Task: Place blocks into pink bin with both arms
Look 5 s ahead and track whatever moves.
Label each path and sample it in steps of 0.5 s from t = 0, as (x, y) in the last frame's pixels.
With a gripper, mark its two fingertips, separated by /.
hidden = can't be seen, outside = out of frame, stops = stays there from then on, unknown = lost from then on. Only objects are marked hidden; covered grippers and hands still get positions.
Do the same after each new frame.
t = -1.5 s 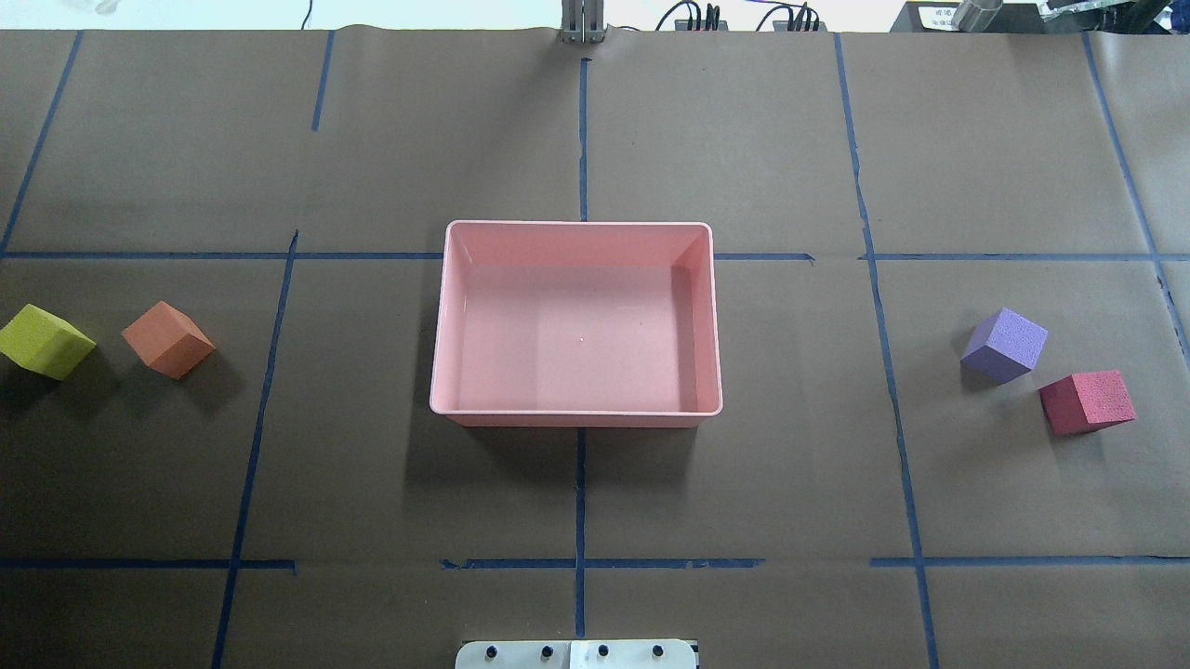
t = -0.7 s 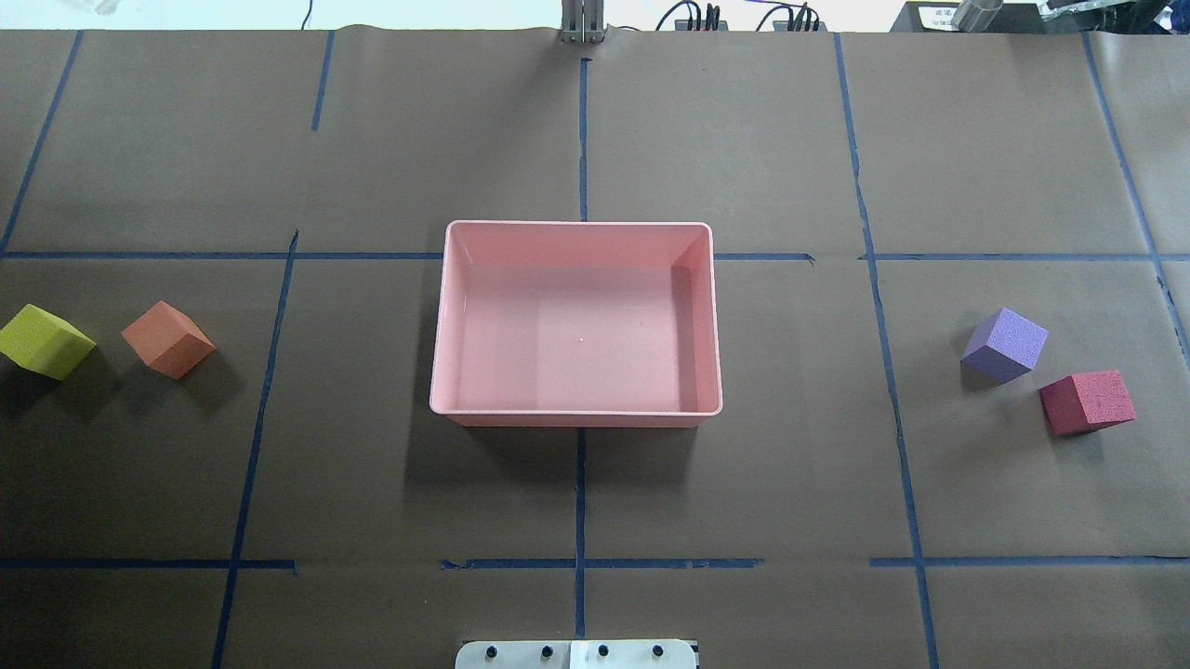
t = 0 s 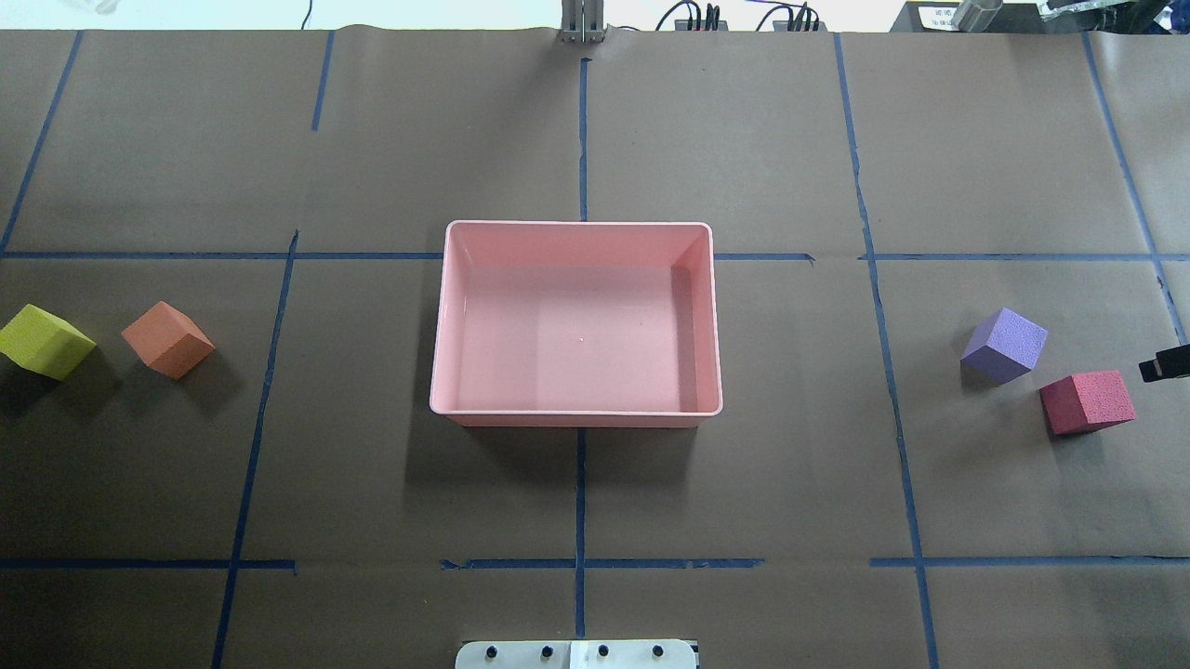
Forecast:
red block: (1088, 401) (1088, 401) (1088, 401) (1086, 399) (1077, 390) (1044, 362) (906, 344) (763, 334) (669, 337) (628, 353) (604, 362)
robot's left gripper: outside outside outside outside outside outside outside outside outside outside/(33, 313) (75, 288)/(116, 328)
robot's right gripper: (1148, 371)/outside (1097, 382)/(1165, 375) (1074, 403)/(1141, 393) (1057, 411)/(1122, 401) (1048, 398)/(1090, 390) (1018, 373)/(1065, 366) (862, 330)/(912, 331) (687, 320)/(740, 326) (599, 342)/(652, 350) (604, 325)/(682, 334) (683, 309)/(762, 312)

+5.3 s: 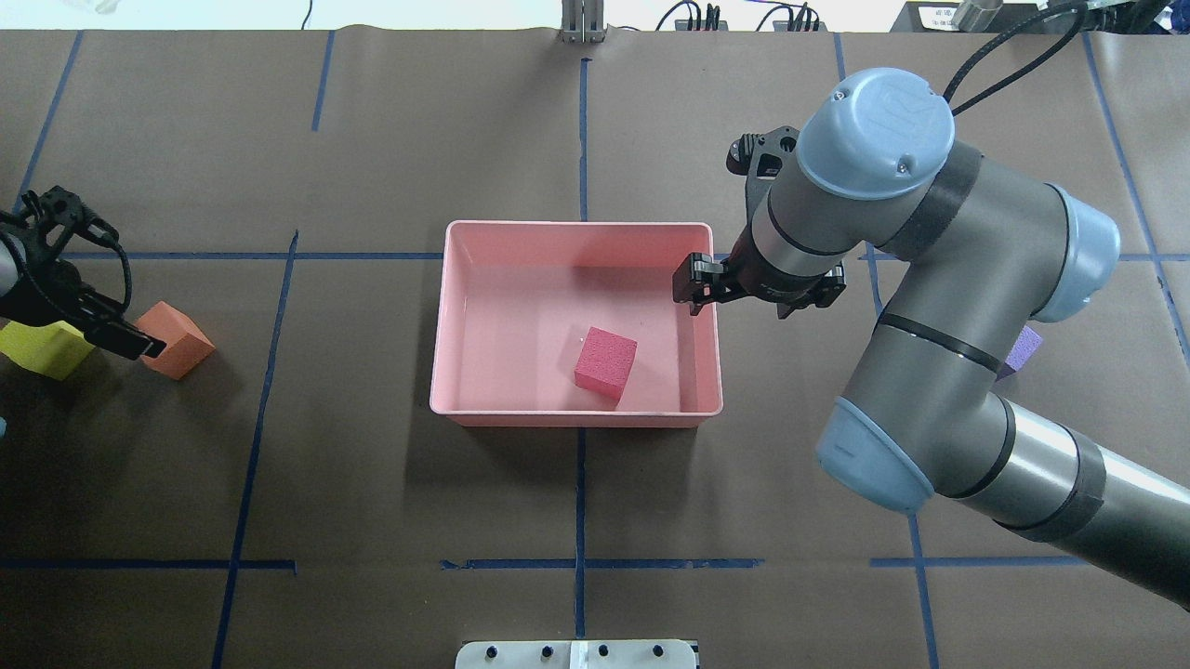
orange block: (169, 340) (169, 340) (200, 312) (232, 282) (278, 268) (365, 299) (452, 330) (496, 351) (500, 361) stops
robot's left gripper: (116, 306)/(158, 344) (147, 325)/(187, 362) (172, 327)/(199, 351) (207, 291)/(238, 312) (258, 238)/(298, 251) (371, 249)/(417, 257) (452, 300)/(513, 308) (452, 305)/(530, 317) (449, 309)/(528, 321) stops
robot's right gripper: (696, 307)/(775, 310) (702, 308)/(782, 311) (709, 306)/(789, 309) (755, 287)/(833, 282) (901, 270)/(976, 252) (1055, 277)/(1120, 243) (1086, 289)/(1140, 246) (1027, 313)/(1078, 275) (989, 349)/(1038, 311) (992, 366)/(1037, 327) (985, 374)/(1023, 341)

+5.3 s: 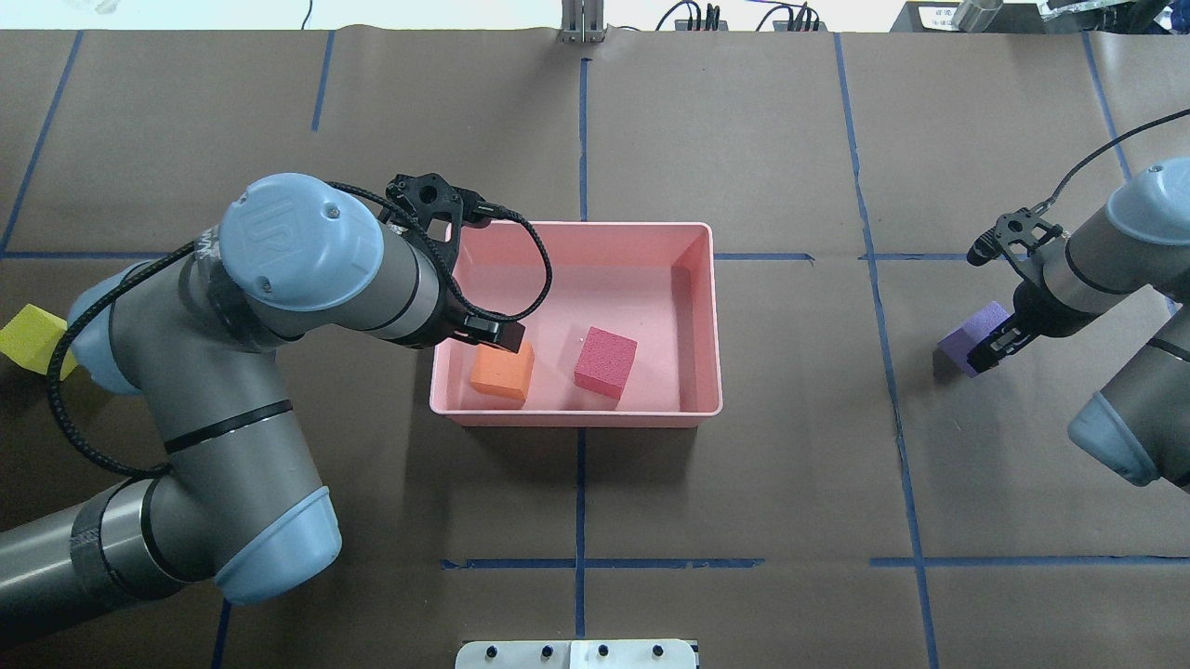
purple block: (980, 338) (927, 311) (829, 296) (736, 304) (652, 285) stops
yellow block: (45, 342) (45, 342) hidden (45, 342) (45, 342) (45, 342) (45, 342) (45, 342) (62, 338) (82, 334) (103, 330)
robot's left gripper: (428, 313)/(503, 335) (341, 278)/(404, 318) (186, 233)/(234, 286) (56, 252)/(93, 310) (6, 292)/(40, 347) outside/(28, 362) outside/(33, 363) outside/(43, 362) (18, 331)/(67, 365) (51, 331)/(86, 358) (103, 316)/(129, 335)
robot's right gripper: (975, 365)/(1006, 342) (916, 336)/(955, 326) (798, 308)/(843, 311) (670, 310)/(718, 322) (596, 302)/(666, 323) (599, 305)/(674, 327) (615, 311)/(690, 333) (623, 313)/(698, 335) (638, 322)/(715, 340) (651, 314)/(729, 328) (710, 280)/(789, 286)

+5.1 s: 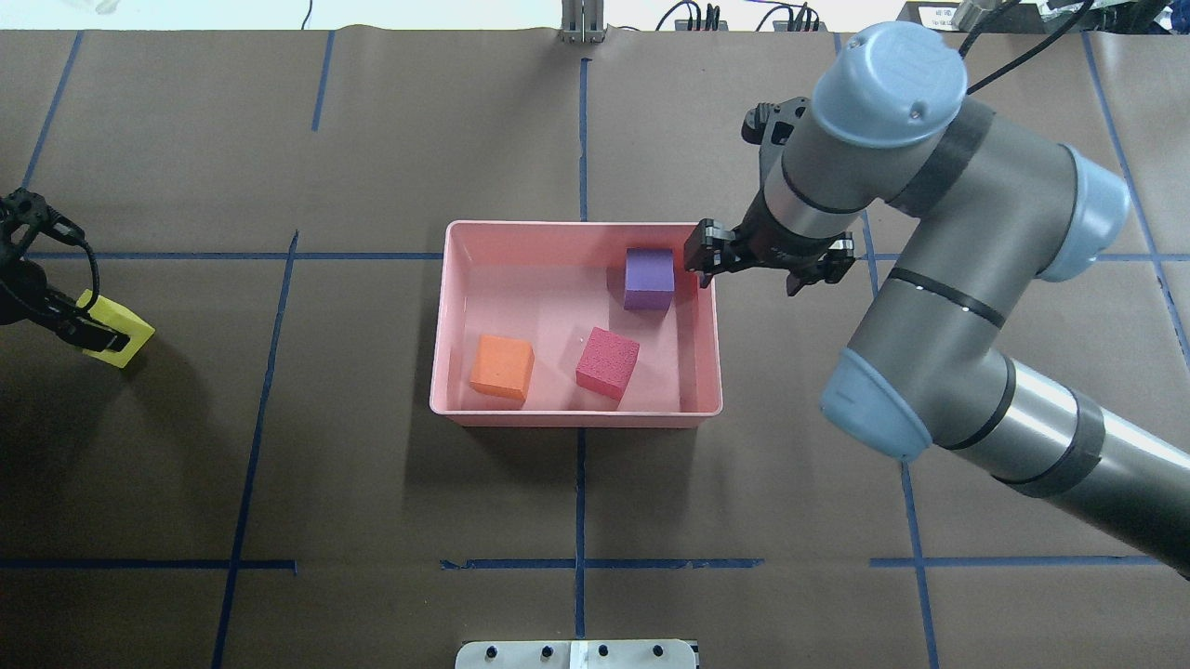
yellow block: (108, 329) (228, 281) (348, 233) (446, 268) (509, 276) (540, 280) stops
robot's left gripper: (116, 306)/(143, 323) (202, 241)/(237, 250) (349, 232)/(391, 234) (463, 280)/(515, 279) (363, 251)/(441, 265) (131, 193)/(203, 221) outside outside outside outside outside
robot's right gripper: (737, 270)/(815, 274) (900, 235)/(974, 226) (1123, 257)/(1188, 231) outside outside outside outside outside outside outside outside

